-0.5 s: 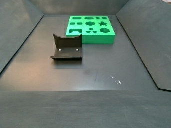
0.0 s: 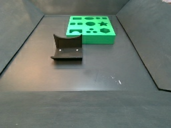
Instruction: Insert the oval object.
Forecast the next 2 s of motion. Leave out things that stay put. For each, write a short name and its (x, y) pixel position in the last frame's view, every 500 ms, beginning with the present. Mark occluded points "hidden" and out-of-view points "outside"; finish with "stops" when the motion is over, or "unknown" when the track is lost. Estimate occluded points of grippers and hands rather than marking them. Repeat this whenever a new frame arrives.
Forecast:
blue oval peg: hidden (92, 2) (92, 6) (90, 9) (89, 10)

